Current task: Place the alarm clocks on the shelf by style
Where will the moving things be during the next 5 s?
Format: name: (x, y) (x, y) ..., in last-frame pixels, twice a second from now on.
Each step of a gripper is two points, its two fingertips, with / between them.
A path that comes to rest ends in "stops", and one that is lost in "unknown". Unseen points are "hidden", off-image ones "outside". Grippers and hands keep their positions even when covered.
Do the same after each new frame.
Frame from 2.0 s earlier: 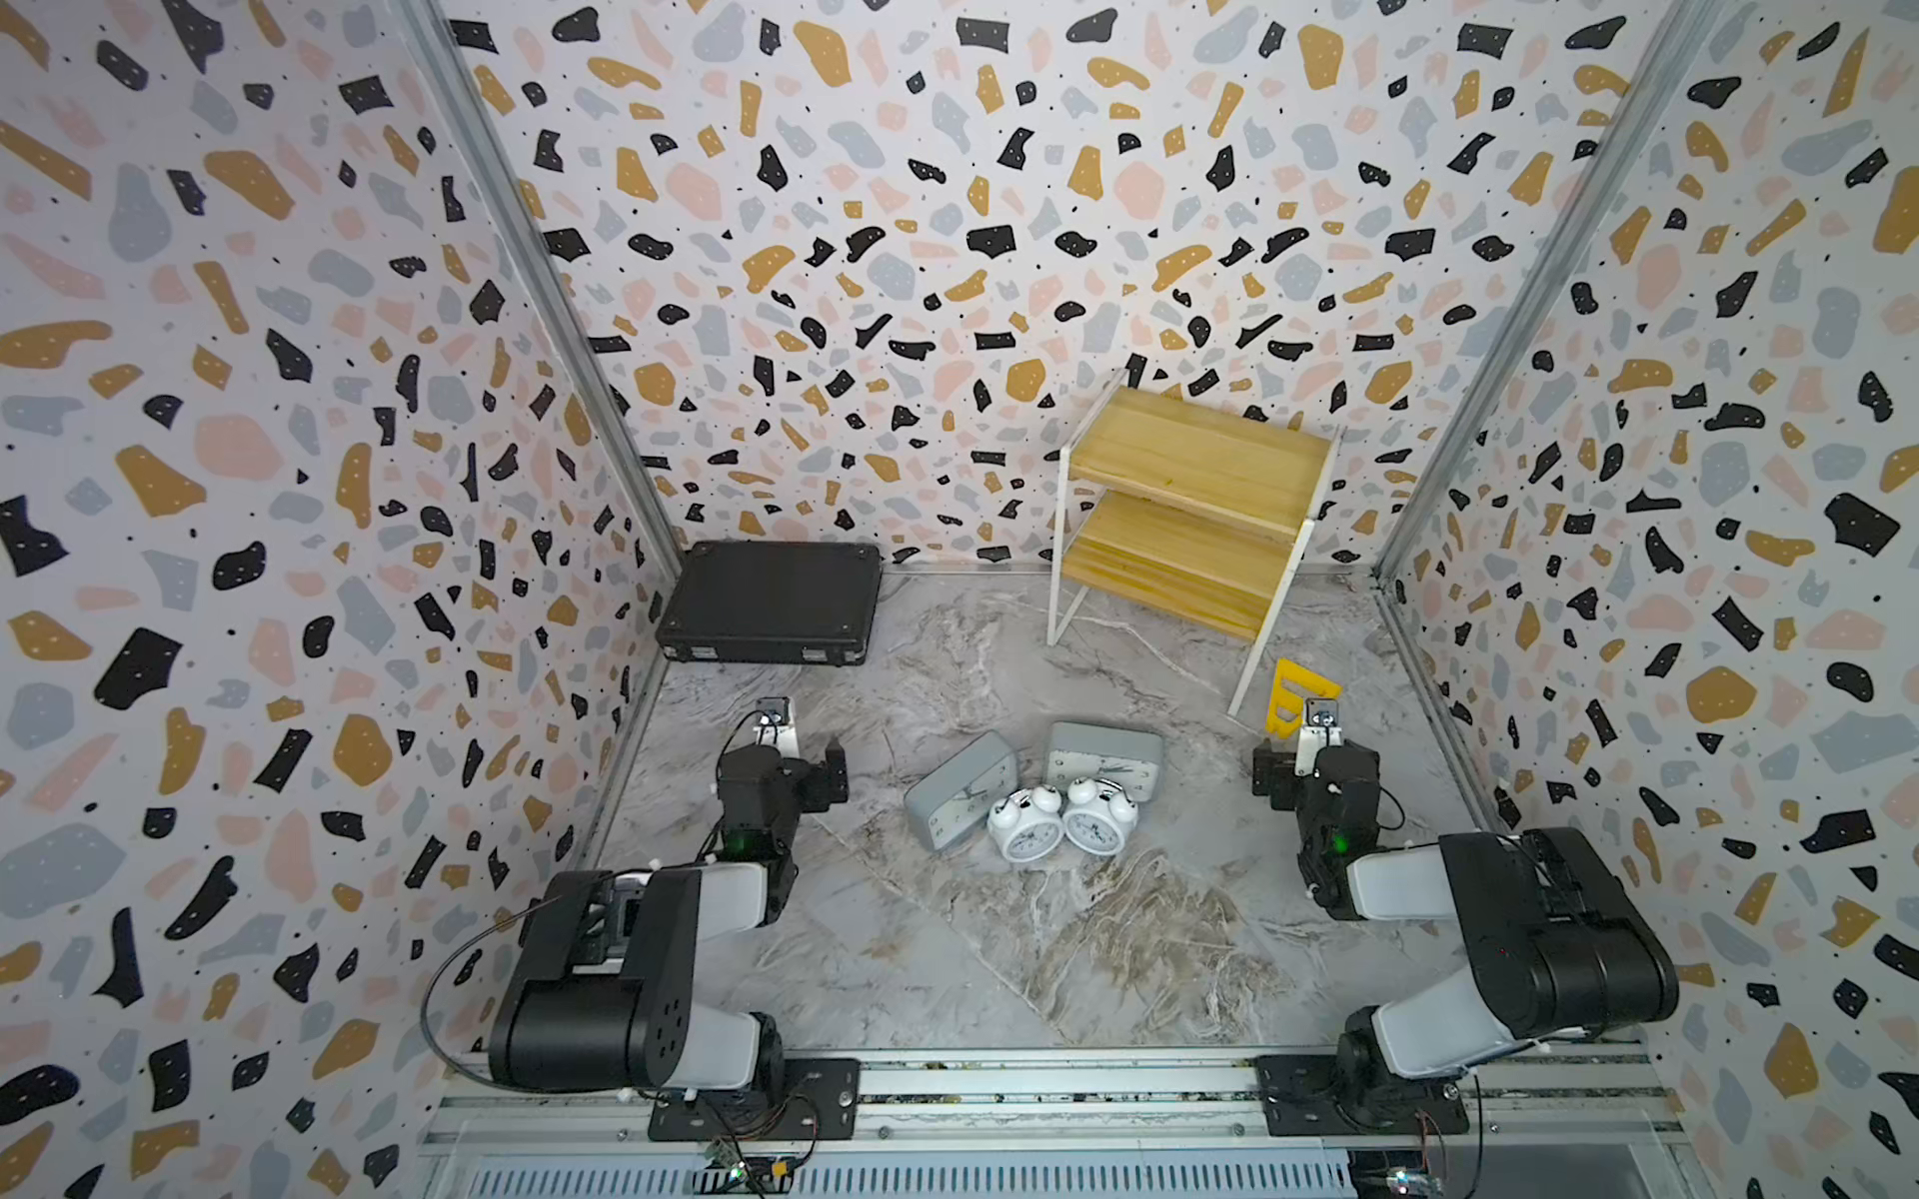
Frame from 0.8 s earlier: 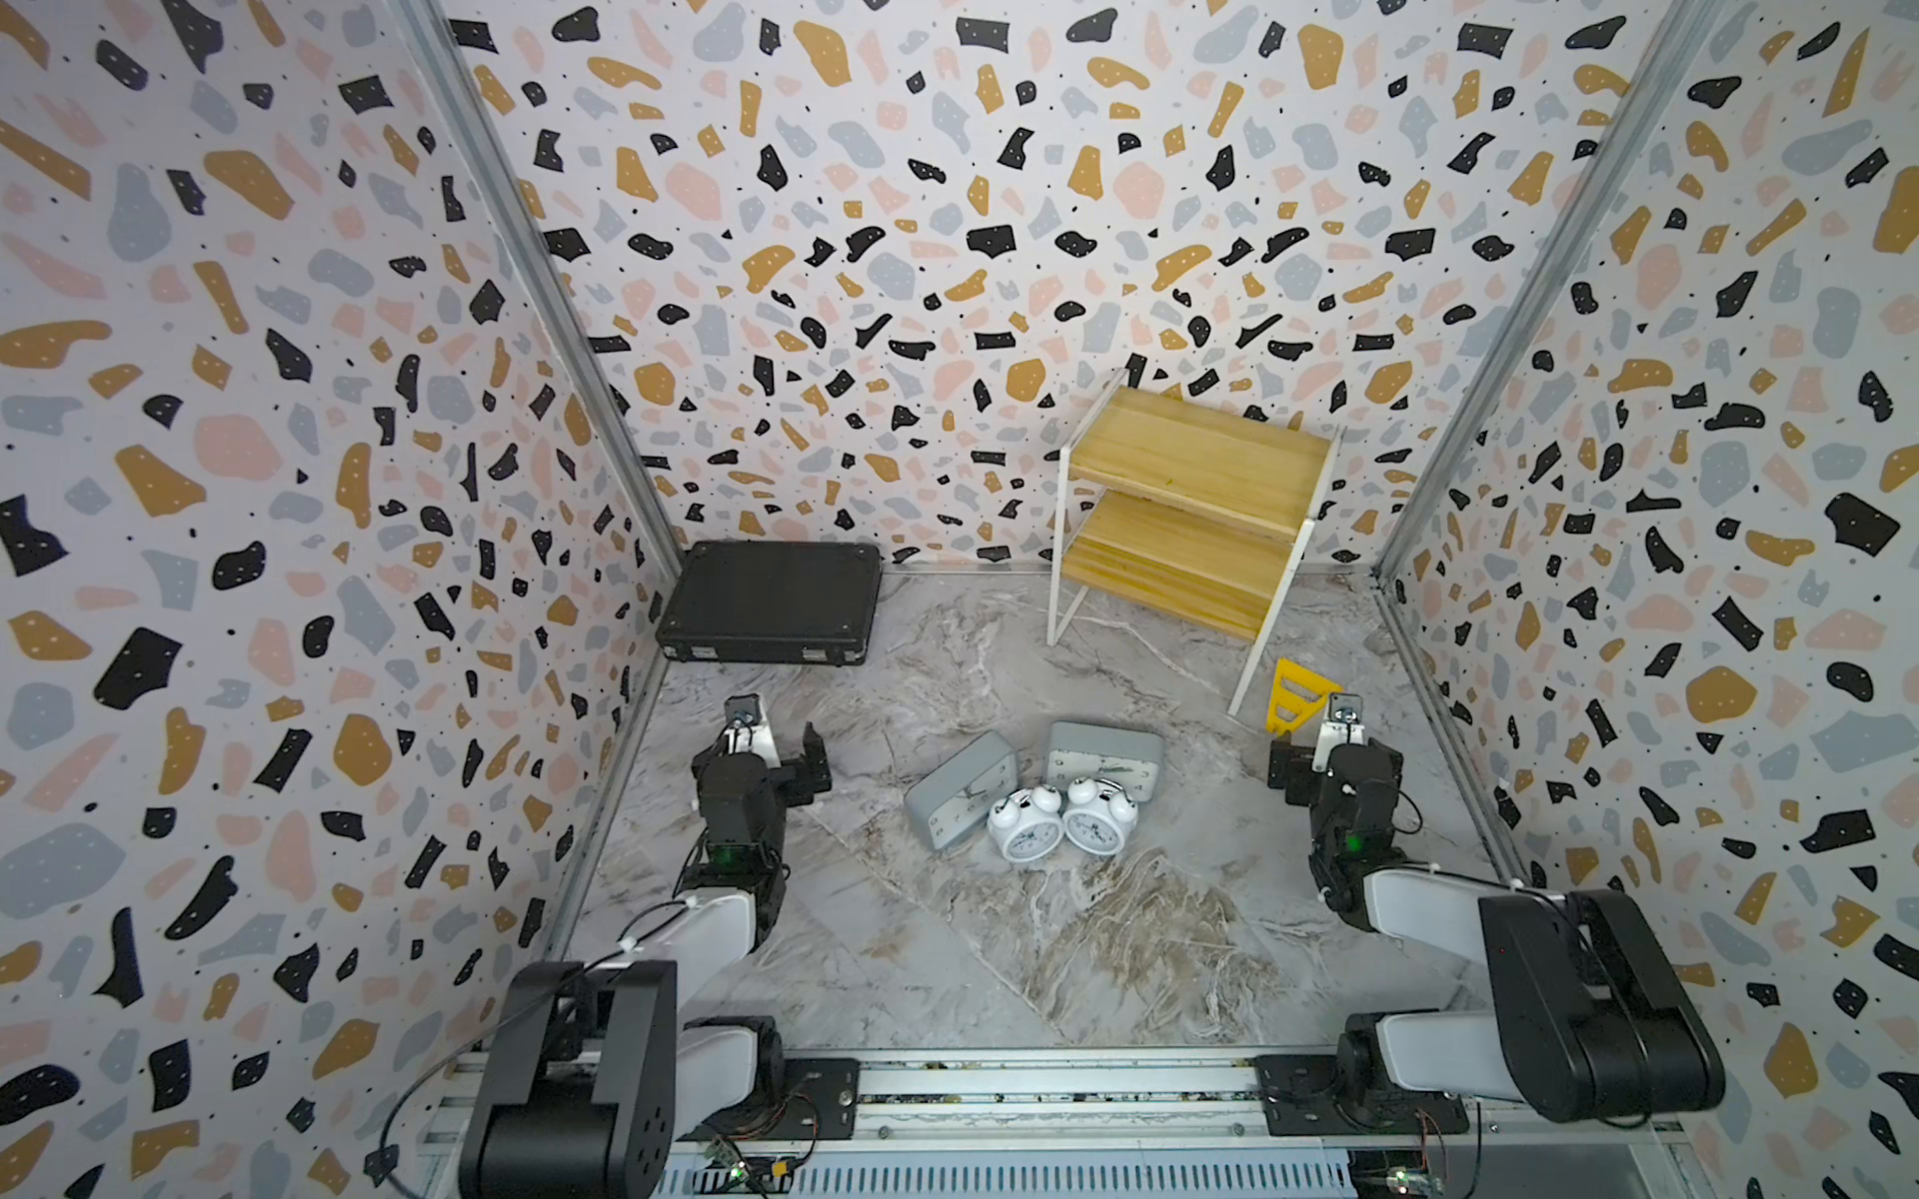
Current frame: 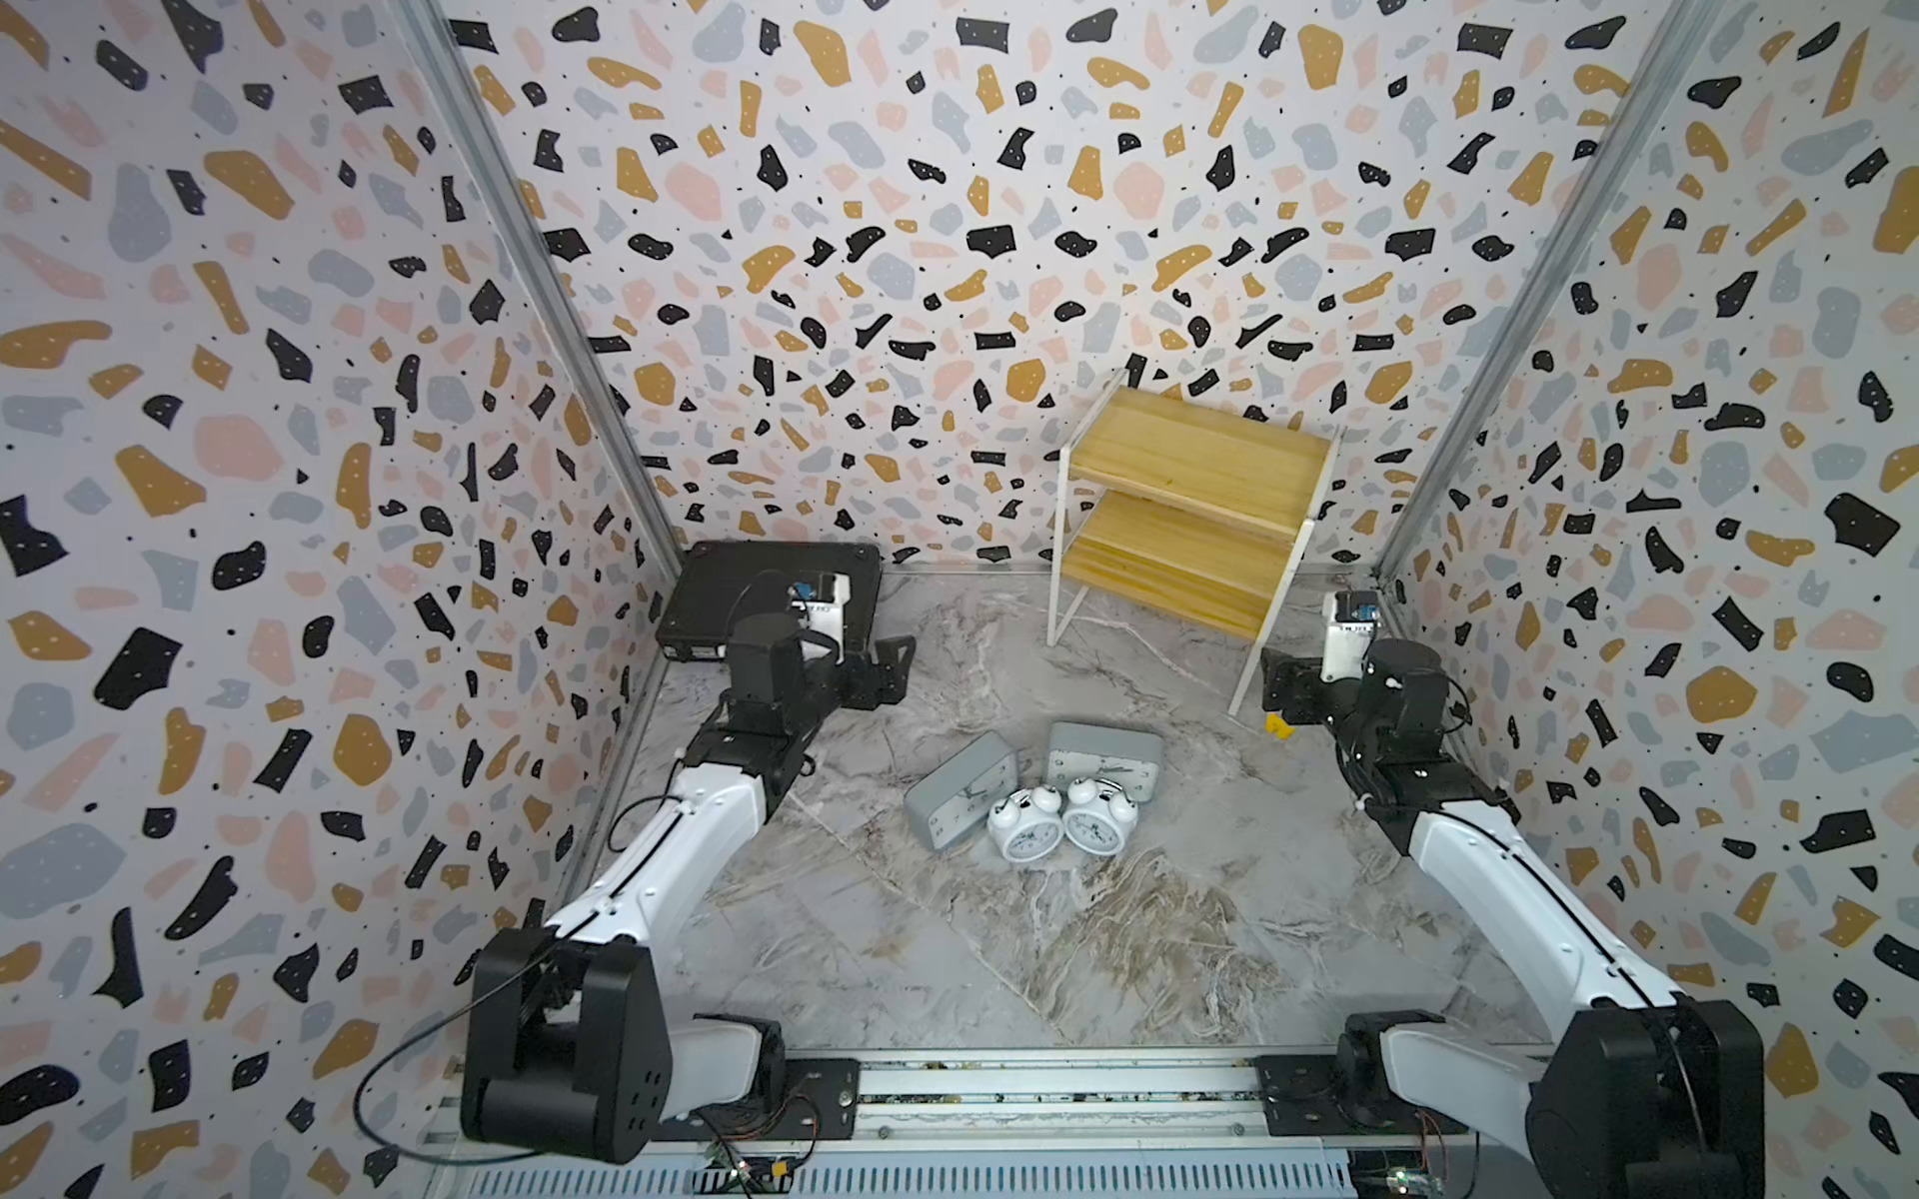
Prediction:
wooden two-tier shelf with white frame: (1187, 531) (1187, 531) (1187, 531) (1187, 531) (1187, 531) (1169, 535) (1125, 546) (1078, 555) (1061, 561) stops
robot's left gripper: (850, 639)/(913, 644) (988, 577)/(1037, 600) (1032, 532)/(1068, 550) (1055, 518)/(1081, 531) (1067, 518)/(1078, 524) (1049, 540)/(1054, 543) (1000, 576)/(1005, 579) (941, 597)/(946, 600) (932, 605)/(938, 608) (872, 629)/(936, 648) (860, 736)/(926, 748)
robot's right gripper: (1267, 652)/(1334, 652) (1267, 628)/(1318, 627) (1267, 597)/(1310, 597) (1270, 580)/(1297, 580) (1272, 578)/(1280, 577) (1263, 580)/(1270, 579) (1226, 586)/(1233, 584) (1179, 594)/(1185, 591) (1174, 596)/(1181, 593) (1172, 608)/(1219, 591) (1189, 677)/(1242, 655)

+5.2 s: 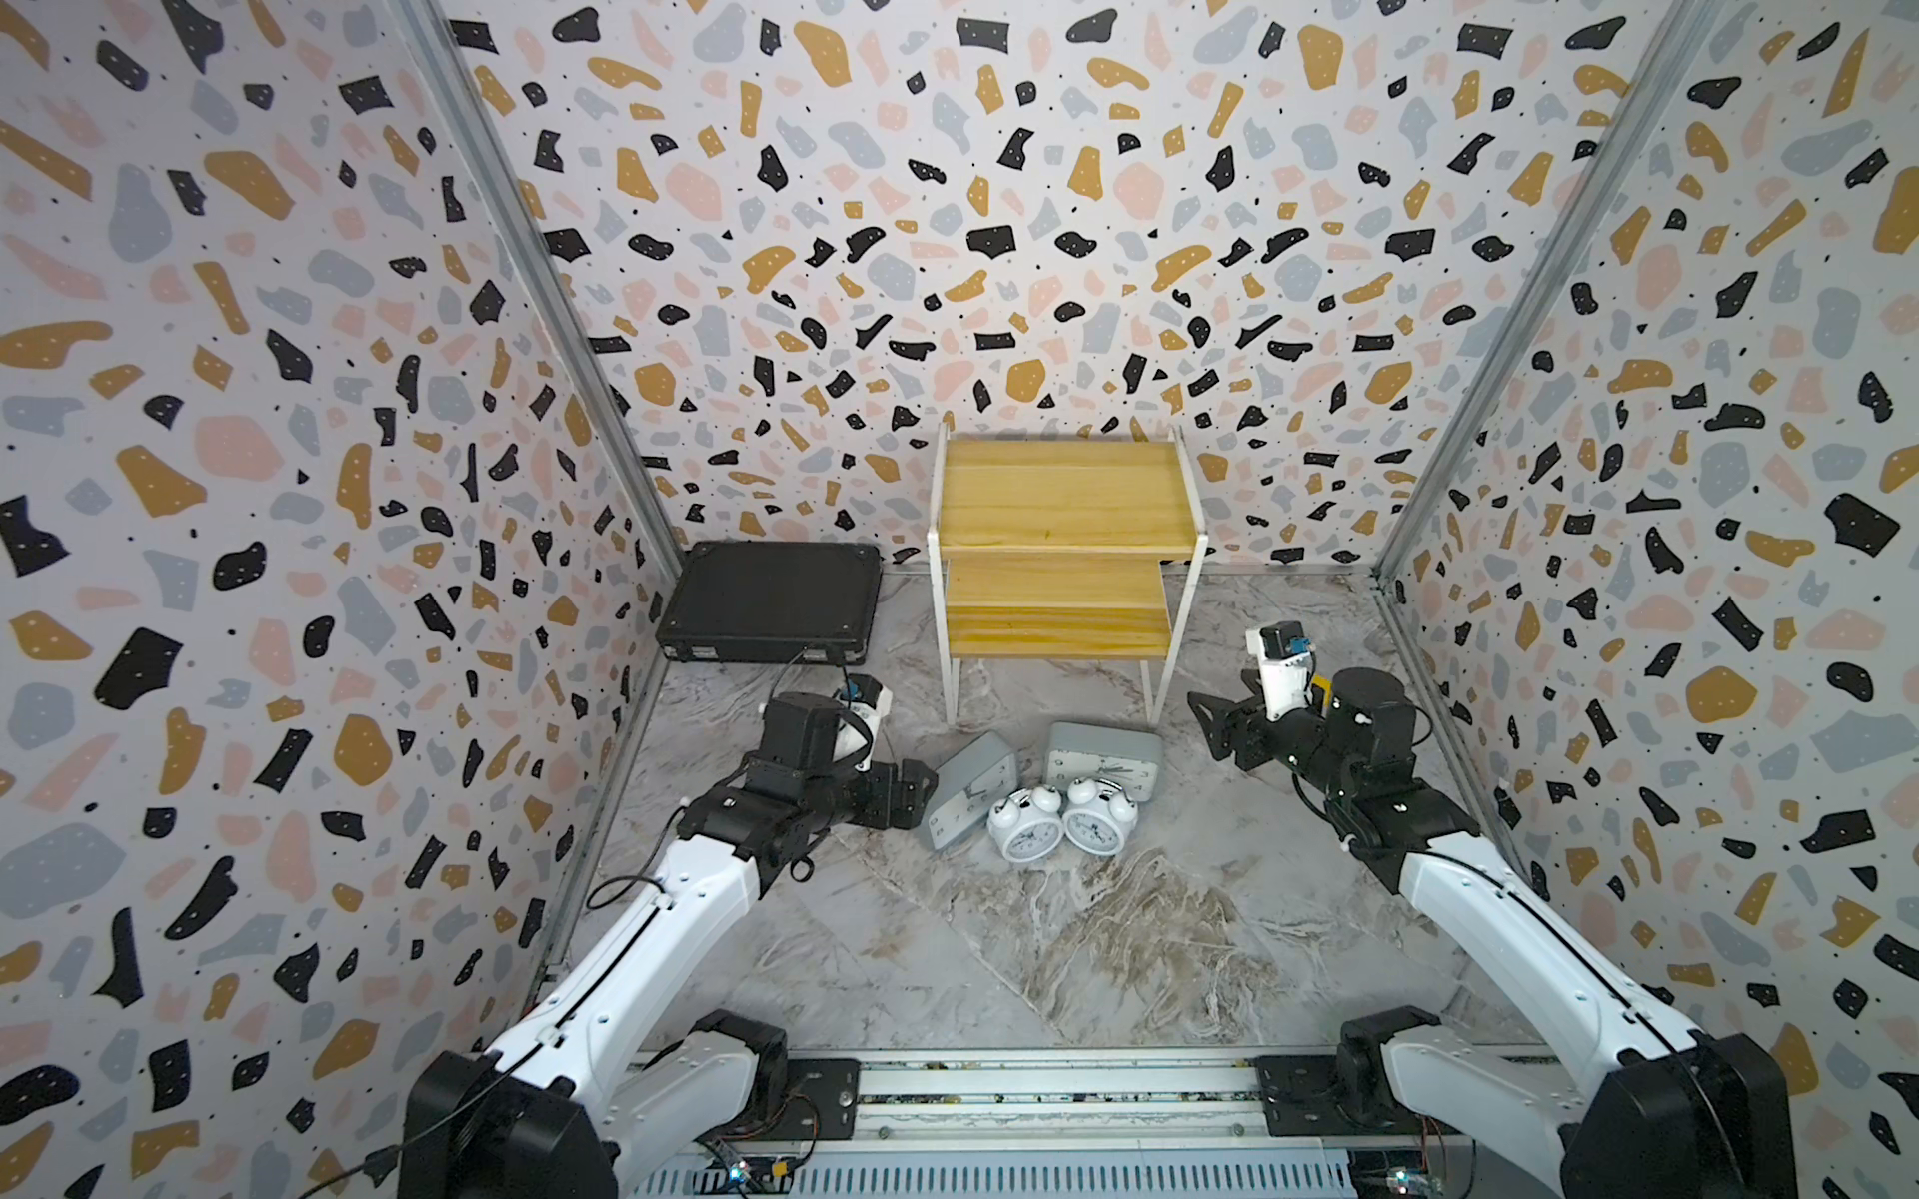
grey rectangular alarm clock: (963, 791) (963, 791) (965, 791) (952, 785) (952, 732) (995, 725) (1046, 731) (1061, 749) (1063, 751) (1066, 731) (1072, 695)
robot's left gripper: (870, 771)/(935, 781) (890, 796)/(953, 813) (913, 795)/(958, 811) (920, 796)/(947, 808) (905, 743)/(935, 757) (964, 719)/(984, 744) (992, 722)/(1002, 754) (1009, 732)/(1015, 766) (1012, 741)/(1017, 775) (1004, 685)/(1028, 767) (969, 660)/(1001, 729)
robot's right gripper: (1189, 697)/(1242, 676) (1190, 703)/(1244, 682) (1192, 705)/(1246, 684) (1193, 706)/(1248, 684) (1187, 713)/(1237, 684) (1149, 744)/(1174, 699) (1130, 744)/(1140, 686) (1113, 762)/(1114, 701) (1112, 751)/(1110, 725) (1111, 731)/(1113, 704) (1135, 672)/(1136, 645)

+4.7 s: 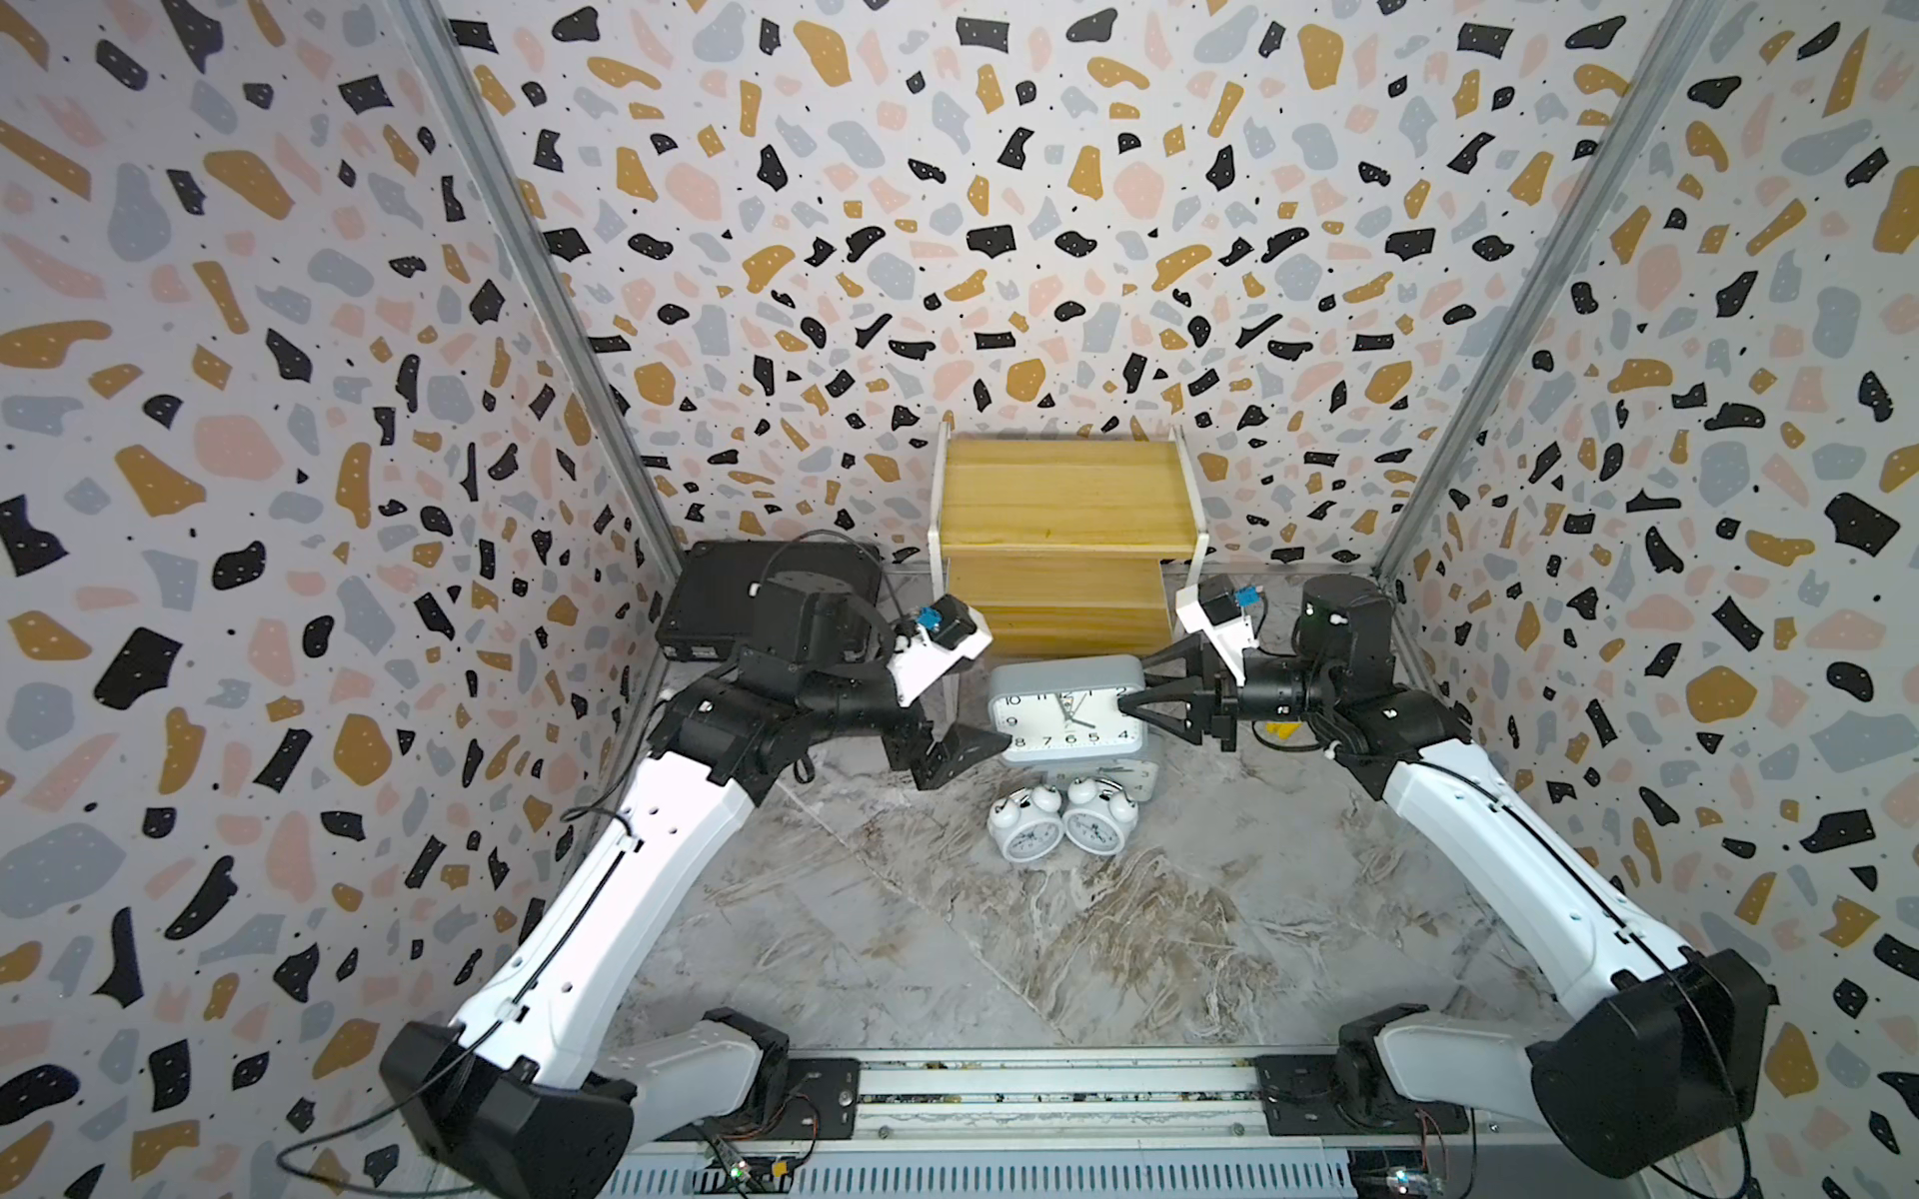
grey rectangular alarm clock: (1068, 710) (1075, 685) (1076, 678) (1072, 682) (1027, 694) (919, 682) (849, 641) (871, 586) (894, 567) (930, 573) (951, 573)
robot's left gripper: (973, 664)/(1007, 741) (981, 661)/(1004, 727) (994, 664)/(1007, 717) (1008, 679)/(1014, 707) (979, 686)/(993, 714) (853, 695)/(881, 717) (805, 645)/(837, 654) (831, 596)/(859, 604) (856, 576)/(879, 586) (886, 577)/(903, 592) (909, 578)/(920, 598)
robot's right gripper: (1122, 701)/(1124, 675) (1137, 670)/(1136, 642) (1140, 667)/(1136, 639) (1134, 669)/(1129, 641) (1132, 672)/(1140, 626) (1175, 650)/(1220, 622) (1172, 620)/(1215, 603) (1168, 591)/(1200, 578) (1172, 580)/(1186, 573) stops

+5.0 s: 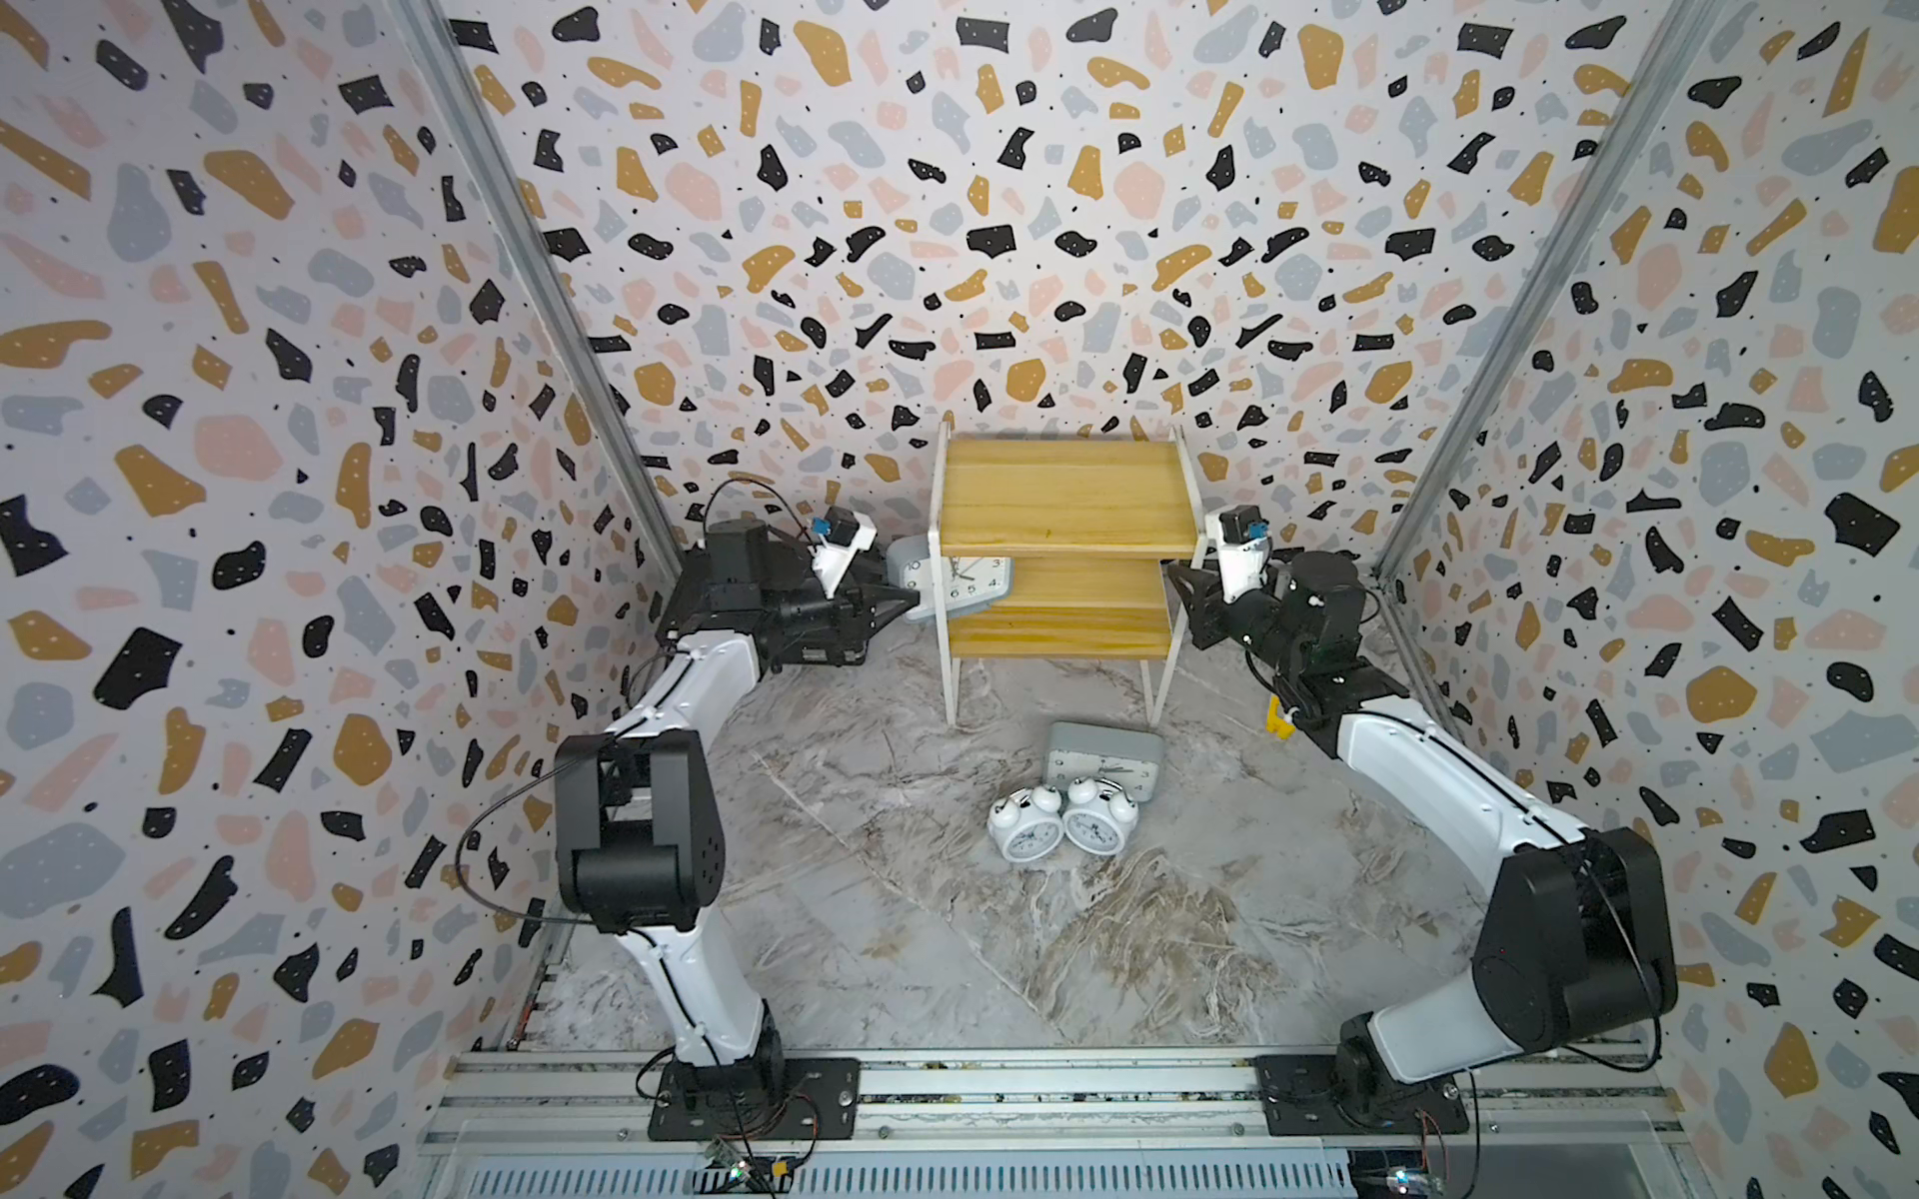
grey rectangular alarm clock: (950, 573) (978, 576) (998, 579) (1003, 584) (1012, 589) stops
robot's left gripper: (909, 578)/(920, 598) (937, 574)/(945, 595) (960, 573)/(965, 594) (969, 579)/(972, 599) (972, 585)/(975, 606) (977, 582)/(981, 617) (963, 578)/(971, 610) (962, 567)/(969, 596) (964, 579)/(967, 603) (963, 580)/(967, 604) (919, 558)/(936, 592)

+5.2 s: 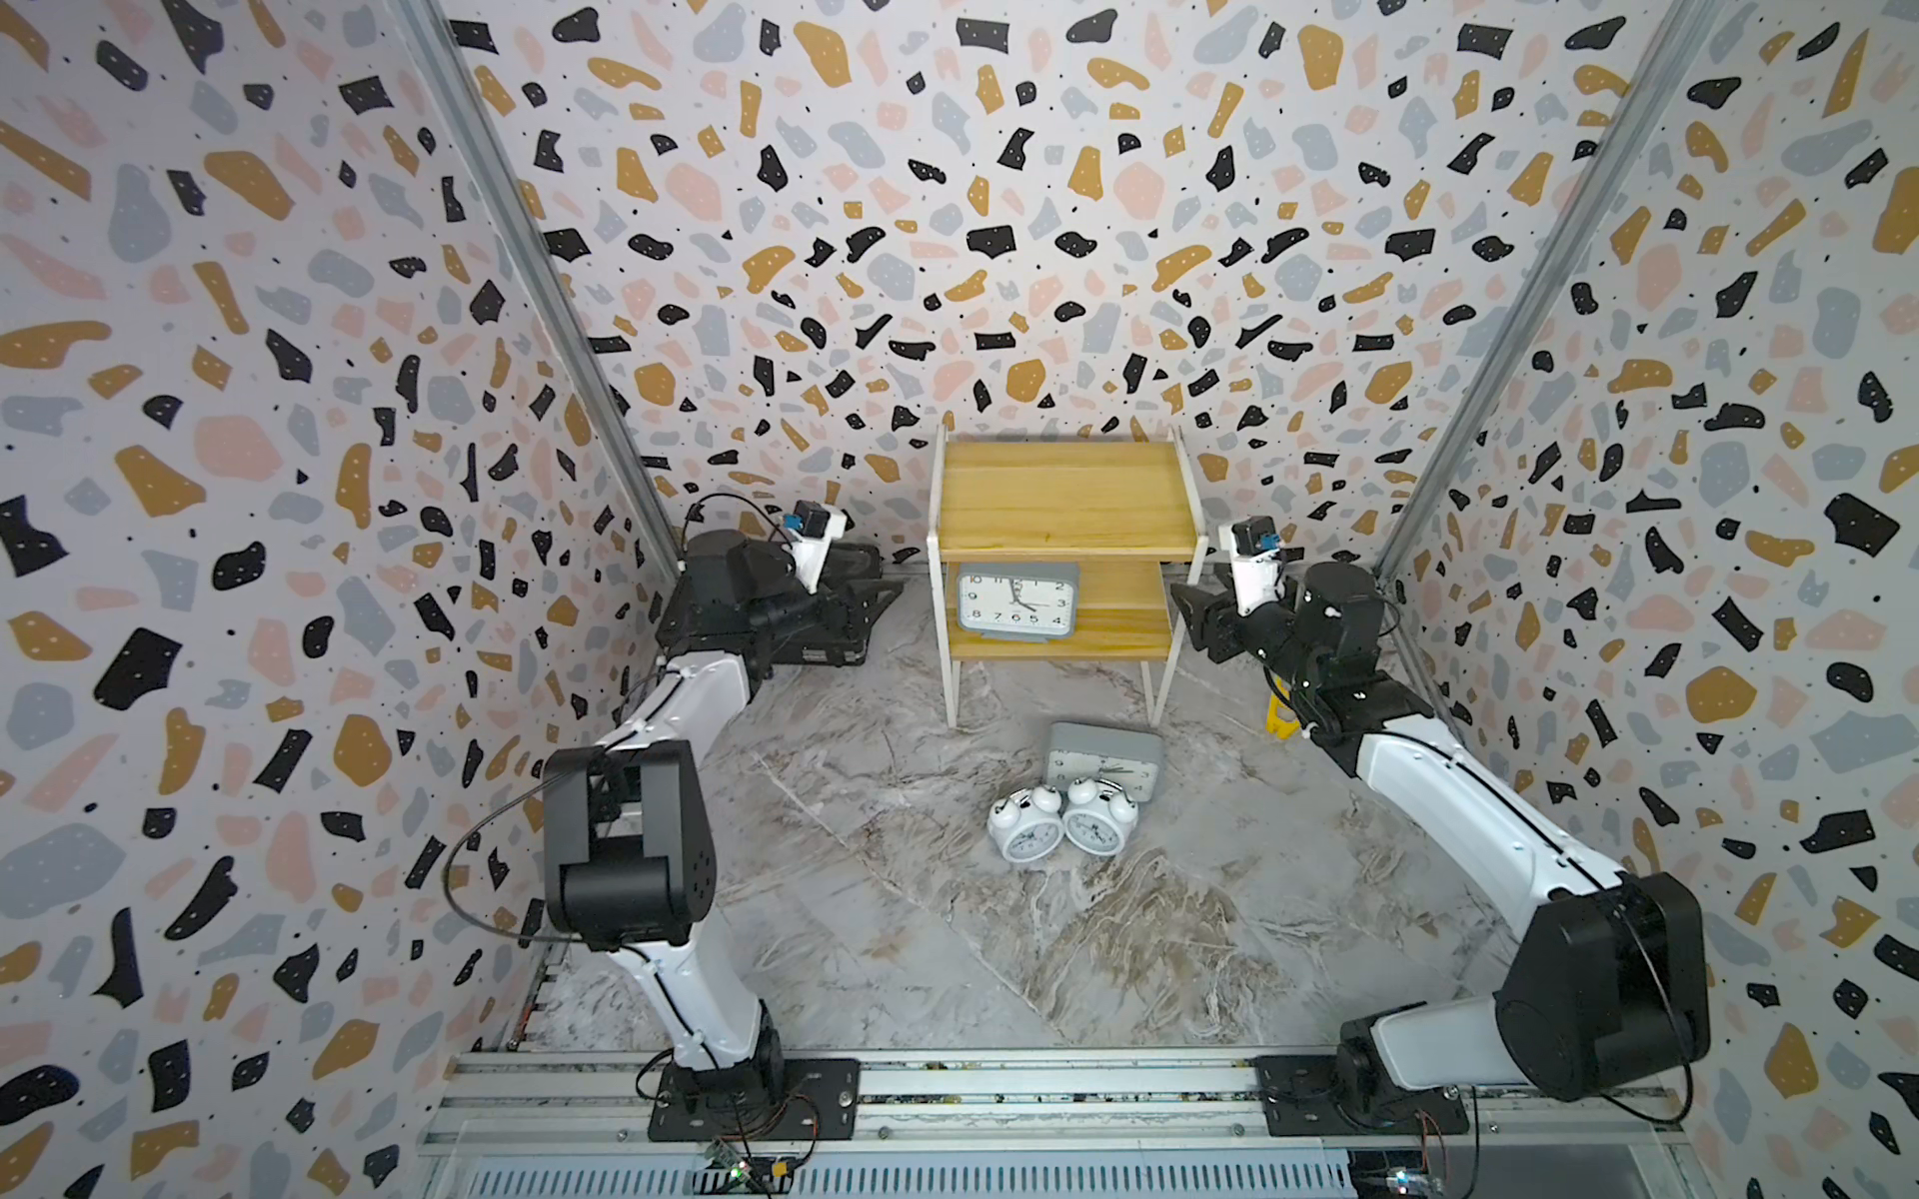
grey rectangular alarm clock: (1103, 761) (1103, 761) (1103, 761) (1103, 761) (1103, 761) (1105, 763) (1111, 755) (1122, 733) (1116, 710) (1085, 737) (1070, 755)
robot's left gripper: (872, 560)/(905, 588) (814, 628)/(865, 633) (871, 705)/(918, 720) (884, 720)/(929, 738) (886, 723)/(930, 742) (886, 724)/(930, 742) (886, 724)/(930, 742) (902, 725)/(942, 748) (988, 689)/(1016, 747) (1010, 659)/(1020, 742) (1023, 683)/(1025, 748)
robot's right gripper: (1174, 587)/(1216, 568) (1208, 669)/(1257, 650) (1182, 777)/(1229, 750) (1144, 772)/(1178, 734) (1134, 767)/(1163, 729) (1136, 775)/(1156, 748) (1144, 775)/(1159, 757) (1166, 748)/(1184, 725) (1165, 729)/(1178, 702) (1146, 749)/(1150, 717) (1134, 762)/(1136, 729)

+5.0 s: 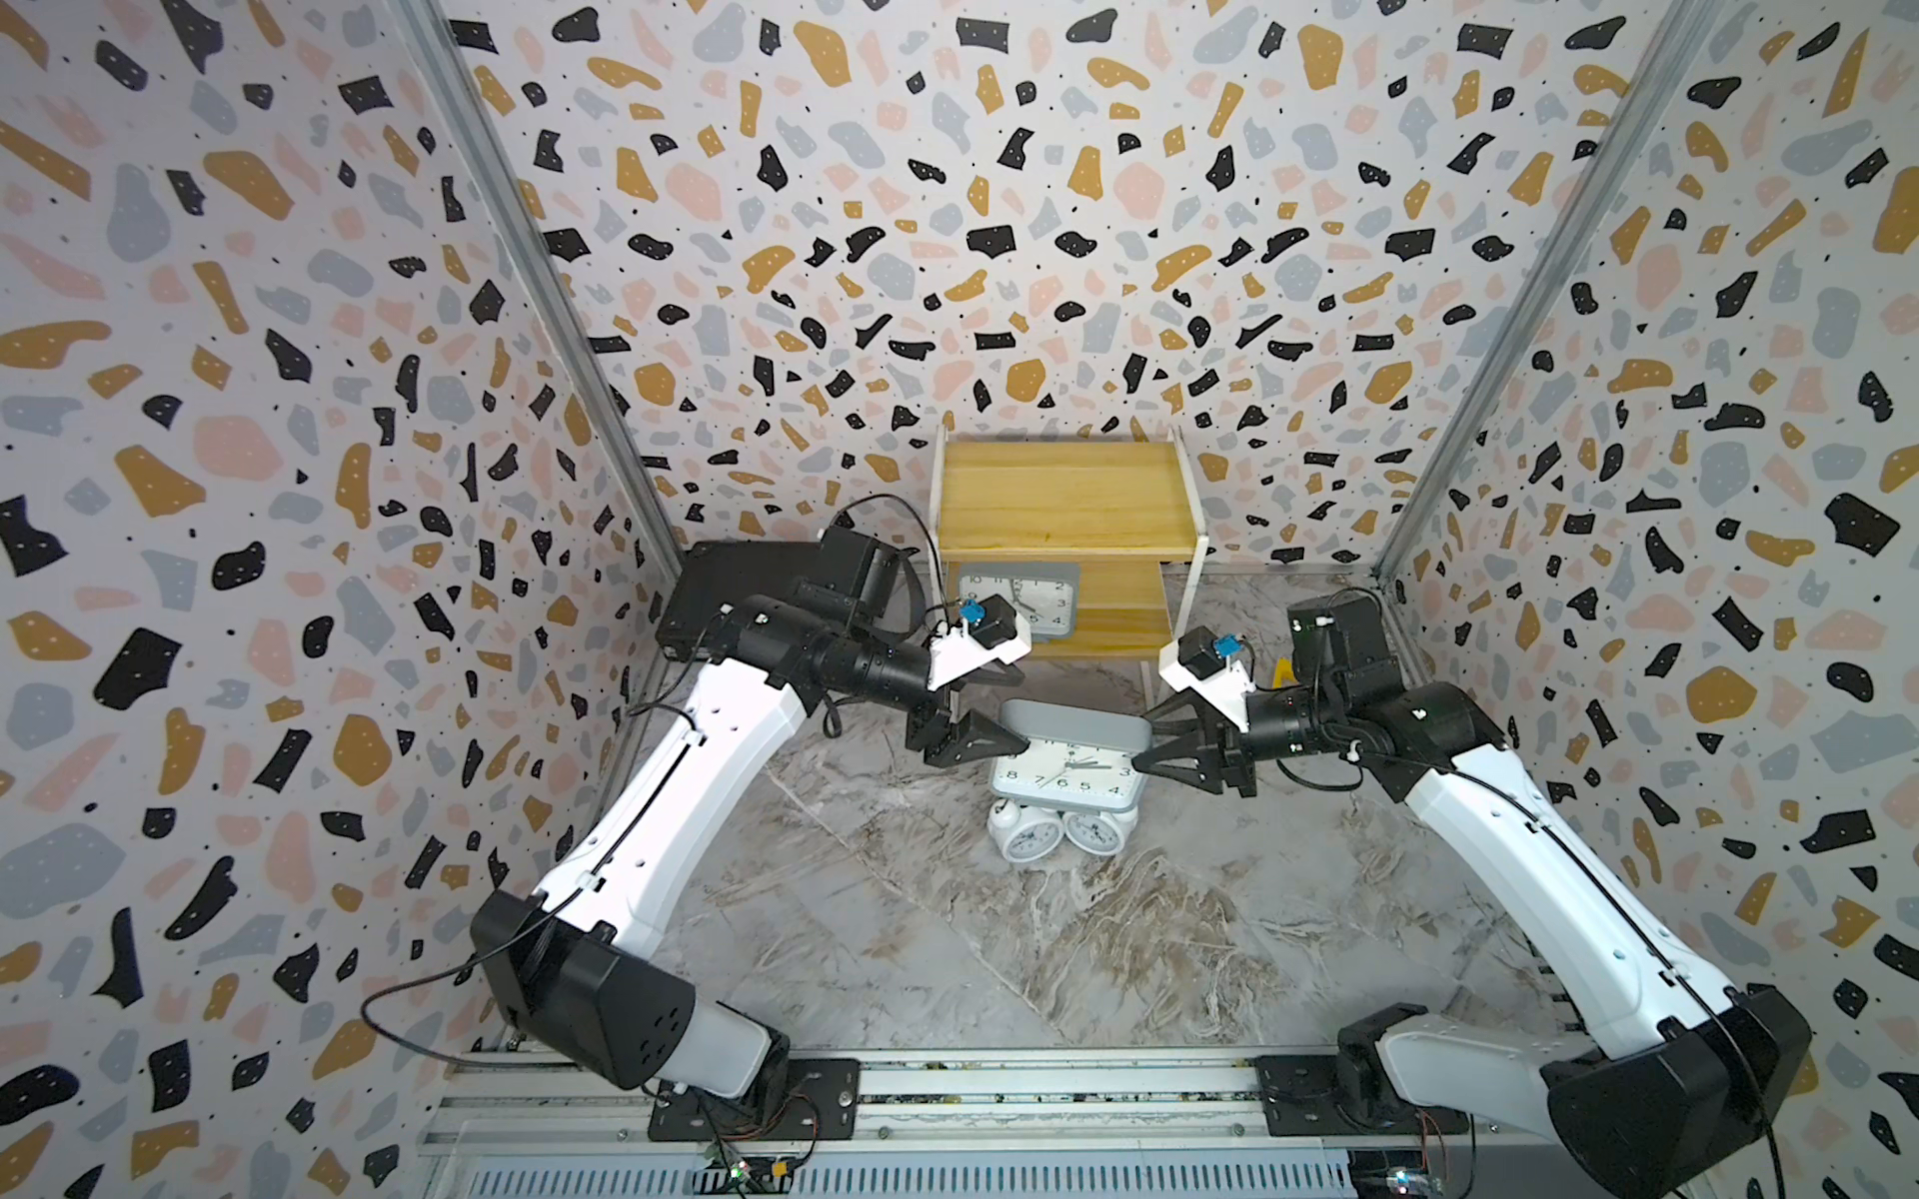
grey rectangular alarm clock: (1070, 755) (1073, 752) (1073, 749) (1068, 740) (1077, 721) (1085, 707) (1166, 608) (1269, 547) (1297, 536) (1251, 561) (1208, 579)
robot's left gripper: (1023, 683)/(1025, 748) (1026, 689)/(1028, 749) (1028, 711)/(1028, 739) (1018, 704)/(1021, 738) (1020, 687)/(1026, 721) (1016, 662)/(1030, 710) (946, 626)/(986, 673) (920, 615)/(966, 650) (911, 606)/(955, 628) (913, 602)/(947, 617) (926, 605)/(949, 615)
robot's right gripper: (1134, 762)/(1136, 729) (1134, 760)/(1137, 727) (1134, 757)/(1137, 724) (1125, 741)/(1130, 691) (1129, 731)/(1132, 683) (1139, 717)/(1143, 687) (1206, 637)/(1231, 611) (1305, 545)/(1345, 530) (1324, 557)/(1358, 551) (1268, 584)/(1290, 575) (1243, 585)/(1259, 571)

